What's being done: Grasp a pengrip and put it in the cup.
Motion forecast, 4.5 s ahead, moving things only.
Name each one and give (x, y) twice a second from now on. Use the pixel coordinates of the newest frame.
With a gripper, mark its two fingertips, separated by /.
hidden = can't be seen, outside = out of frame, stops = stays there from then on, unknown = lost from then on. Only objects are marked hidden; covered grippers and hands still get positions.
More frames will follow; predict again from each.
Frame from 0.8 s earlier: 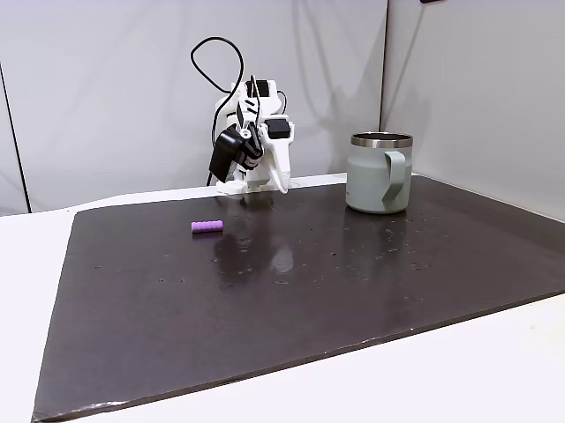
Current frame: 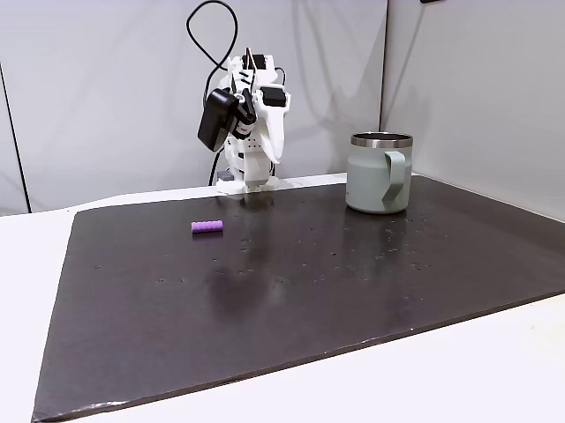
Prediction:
purple pen grip: (207, 226) (207, 226) (207, 226) (206, 226) (206, 223) (222, 209) (310, 150) (365, 110) (376, 115) (383, 124)
white robot gripper: (277, 163)/(275, 161) (255, 181)/(254, 178) (235, 199)/(234, 195) (223, 215)/(219, 209) (212, 220)/(211, 215) (222, 212)/(221, 208) (312, 151)/(306, 148) (369, 110)/(360, 110) (383, 106)/(369, 111) (394, 105)/(374, 115)

